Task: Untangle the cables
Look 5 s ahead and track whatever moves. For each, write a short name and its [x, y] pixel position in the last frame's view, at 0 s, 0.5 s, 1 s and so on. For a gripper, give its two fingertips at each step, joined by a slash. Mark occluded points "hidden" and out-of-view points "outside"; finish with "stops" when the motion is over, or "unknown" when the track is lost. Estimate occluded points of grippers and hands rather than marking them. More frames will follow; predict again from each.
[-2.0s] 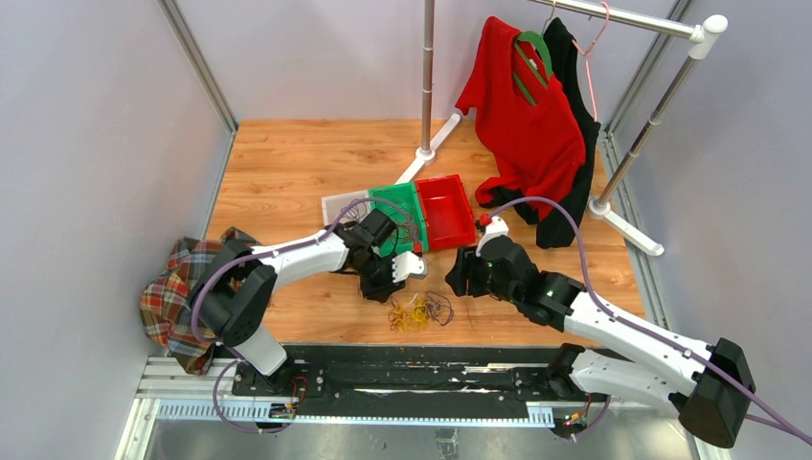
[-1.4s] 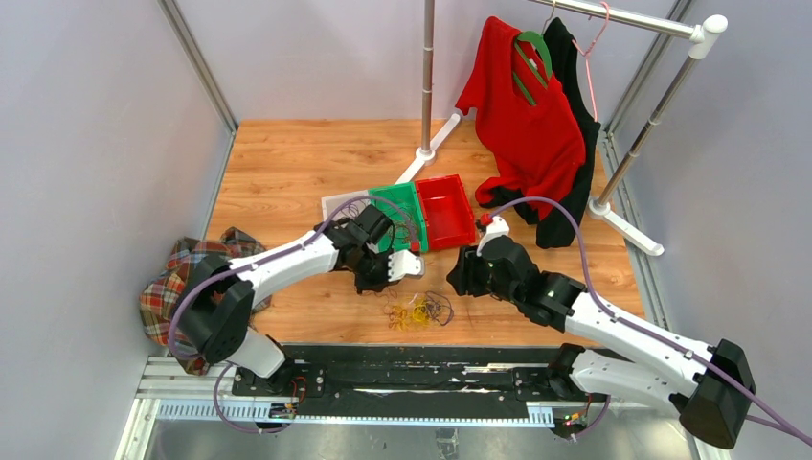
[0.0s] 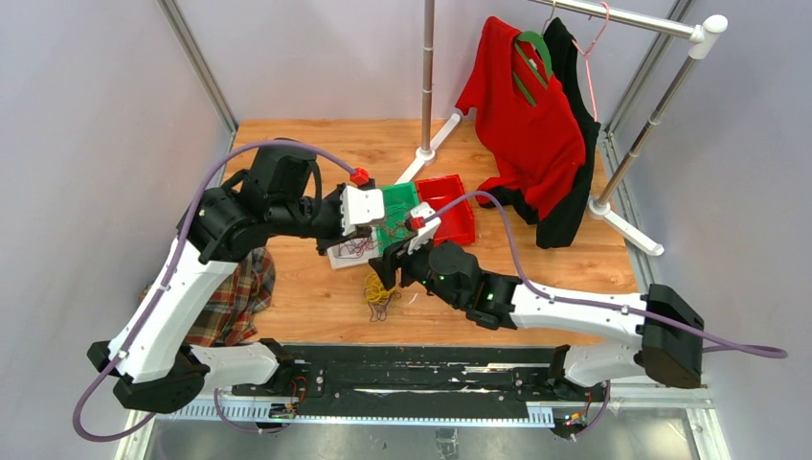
robot's left gripper: [371, 234]/[371, 234] [366, 213]/[366, 213] [396, 218]/[396, 218] [402, 196]/[402, 196] [395, 196]/[396, 202] [384, 163]/[397, 200] [320, 173]/[348, 205] [296, 189]/[328, 216] [319, 225]/[338, 257] [348, 248]/[358, 280] [361, 249]/[372, 277]
robot's right gripper: [370, 260]/[391, 245] [391, 282]/[408, 273] [443, 258]/[465, 254] [470, 258]/[490, 256] [469, 261]/[489, 259] [458, 258]/[482, 253] [397, 272]/[420, 260] [381, 295]/[391, 287] [393, 291]/[394, 291] [401, 289]/[402, 288] [394, 285]/[395, 285]

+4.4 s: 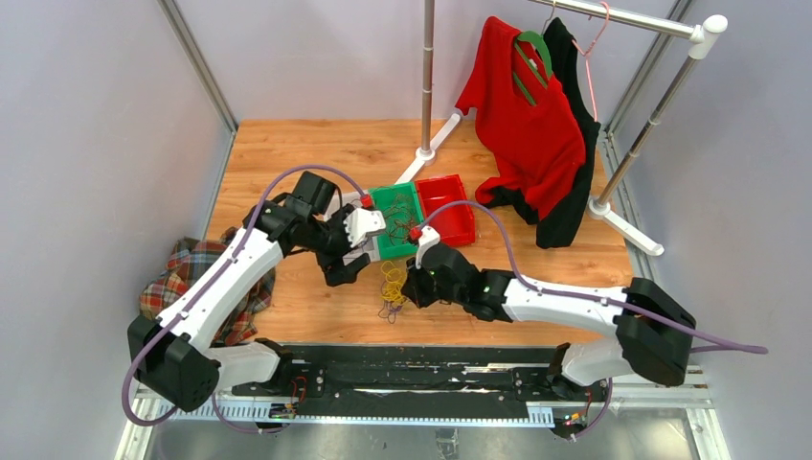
yellow cable: [393, 285] [386, 281] [388, 272] [386, 271] [381, 253] [379, 257] [380, 284] [378, 277] [387, 258] [394, 262] [359, 266]
purple cable: [390, 309] [381, 305] [378, 296] [376, 296] [367, 273] [369, 274] [380, 306] [377, 300] [388, 278] [396, 278] [353, 306]
robot's left gripper: [346, 247]/[356, 280] [361, 250]/[370, 278] [371, 241]/[382, 252] [379, 246]/[384, 250] [376, 244]/[376, 244] [373, 244]/[373, 244] [373, 255]/[373, 255] [374, 253]/[374, 253] [375, 253]/[375, 253] [364, 224]/[364, 224] [351, 183]/[351, 183]
robot's right gripper: [403, 290]/[403, 290] [395, 286]/[395, 285] [395, 276]/[396, 275] [392, 274]/[392, 274] [394, 274]/[402, 270] [394, 255]/[415, 243] [372, 258]/[392, 244] [367, 258]/[386, 245] [381, 260]/[393, 253] [412, 281]/[420, 277] [424, 292]/[429, 290]

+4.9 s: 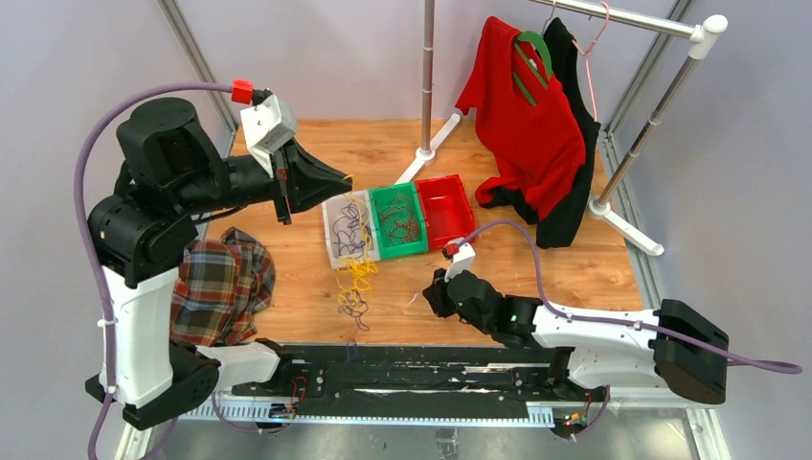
yellow cable: [358, 266] [367, 270] [372, 276] [372, 273] [367, 277] [360, 289] [364, 270] [359, 258] [355, 261] [356, 263] [349, 268]
purple cable: [353, 309] [360, 285] [375, 286] [377, 284] [372, 288] [362, 310] [368, 314] [367, 308] [354, 299] [362, 302] [348, 311]
robot's left gripper: [352, 183]/[352, 183] [360, 209]/[360, 209] [359, 213]/[359, 213] [359, 220]/[359, 220] [366, 225]/[366, 225] [365, 212]/[365, 212] [350, 174]/[350, 174] [333, 158]/[333, 158] [349, 182]/[349, 182] stops
robot's right gripper: [424, 291]/[427, 290] [394, 255]/[414, 241] [364, 247]/[386, 229] [372, 225]/[385, 217] [361, 227]/[379, 217] [358, 259]/[373, 251] [387, 285]/[399, 279] [408, 294]/[420, 290] [384, 255]/[402, 242] [351, 273]/[361, 261] [340, 264]/[341, 263]

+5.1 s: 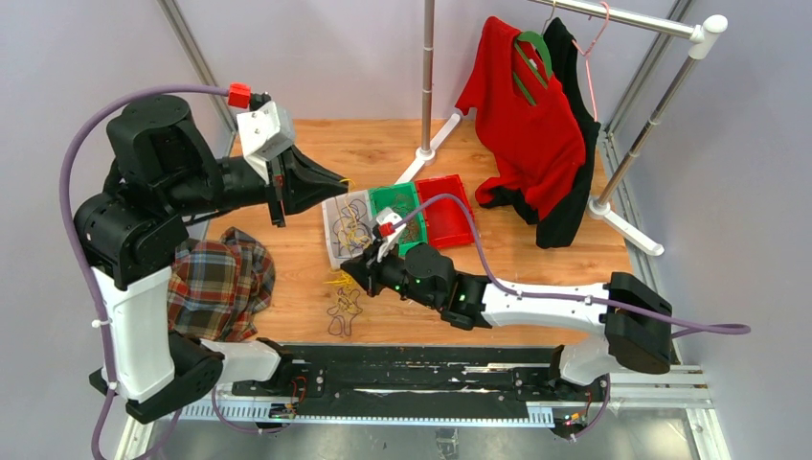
yellow cable: [346, 269] [351, 267] [366, 251] [347, 256] [340, 265] [360, 263] [385, 260] [398, 276] [409, 291] [385, 290] [384, 293]
purple cable: [343, 314] [345, 303] [377, 302] [370, 302] [355, 306] [391, 293] [442, 275] [466, 274] [441, 279] [402, 284] [403, 293]
robot's left gripper: [348, 185]/[348, 185] [346, 182]/[346, 182] [336, 181]/[336, 181] [333, 179]/[333, 179] [327, 192]/[327, 192] [295, 178]/[295, 178] [243, 209]/[243, 209] [247, 261]/[247, 262] [293, 252]/[302, 295] [333, 241]/[348, 284] [346, 248]/[357, 293]
robot's right gripper: [343, 265]/[343, 264] [355, 277]/[358, 275] [373, 285]/[383, 276] [372, 305]/[383, 297] [352, 298]/[359, 293] [396, 295]/[396, 295] [486, 263]/[487, 263] [526, 250]/[526, 250] [454, 239]/[454, 238] [391, 254]/[391, 253] [393, 263]/[393, 262]

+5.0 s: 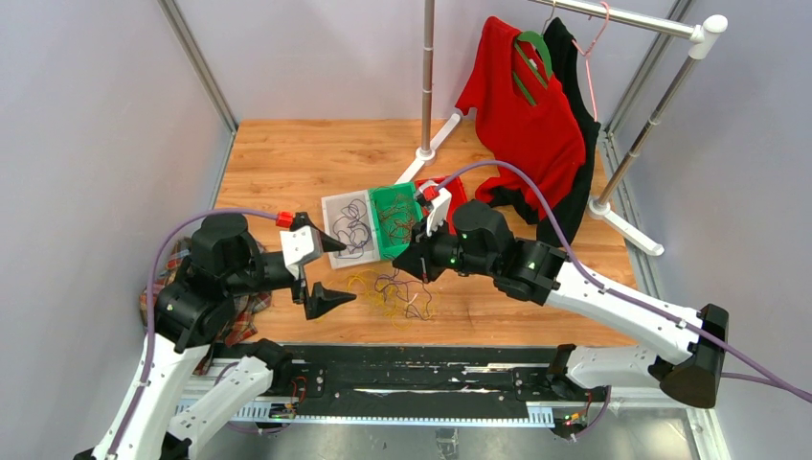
yellow cable: [384, 294] [384, 295] [382, 299] [382, 303] [383, 305] [376, 298] [367, 293] [364, 288] [371, 288] [376, 290] [367, 287]
purple cable: [403, 294] [400, 296] [396, 298] [395, 301] [396, 303] [394, 300] [389, 289] [376, 254] [356, 229] [341, 218] [330, 213]
robot's left gripper: [347, 248]/[358, 293] [357, 251]/[365, 294] [377, 259]/[378, 278] [374, 267]/[375, 280] [374, 267]/[375, 272] [371, 257]/[371, 257] [365, 248]/[365, 248] [360, 232]/[360, 232] [327, 183]/[327, 183] [289, 140]/[289, 141] [187, 58]/[187, 58]
robot's right gripper: [393, 263]/[393, 263] [389, 267]/[389, 266] [384, 269]/[384, 269] [379, 272]/[380, 271] [378, 273]/[379, 273] [376, 271]/[391, 253] [364, 256]/[380, 243] [370, 257]/[376, 253] [401, 279]/[403, 277] [411, 286]/[411, 286] [435, 285]/[436, 284]

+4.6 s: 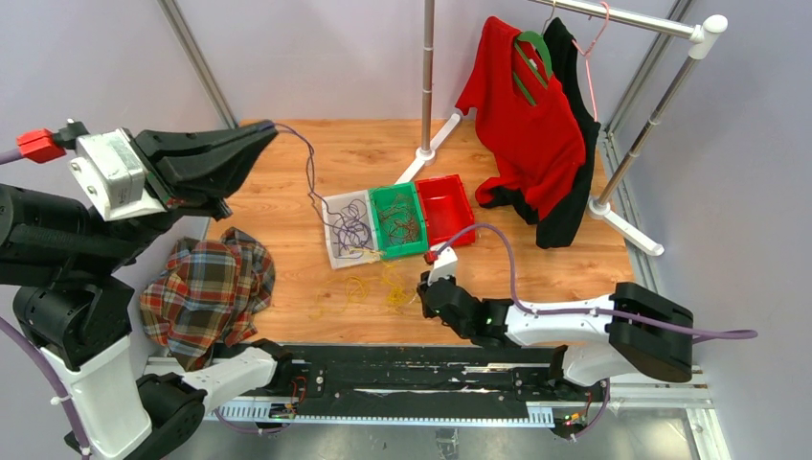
yellow cable: [377, 290] [362, 286] [351, 284] [360, 287] [372, 293] stops
purple cable: [335, 213] [328, 213] [328, 215] [330, 214] [331, 211] [312, 193] [245, 157] [250, 166] [297, 193] [344, 220] [345, 196]
robot's left gripper: [276, 122]/[276, 122] [215, 82]/[215, 82] [289, 124]/[289, 124] [284, 128]/[284, 128] [282, 128]/[282, 128] [253, 121]/[253, 121] [170, 55]/[170, 55] [250, 92]/[250, 92] [326, 157]/[326, 157] [338, 161]/[338, 161] [345, 141]/[345, 141]
robot's right gripper: [418, 288]/[418, 288] [423, 278]/[431, 275] [354, 280]/[369, 263] [343, 266]/[350, 258] [342, 255]/[342, 255] [381, 264]/[382, 264] [418, 274]/[419, 274] [409, 281]/[422, 274] [391, 250]/[413, 227] [382, 249]/[405, 225] [413, 251]/[437, 235]

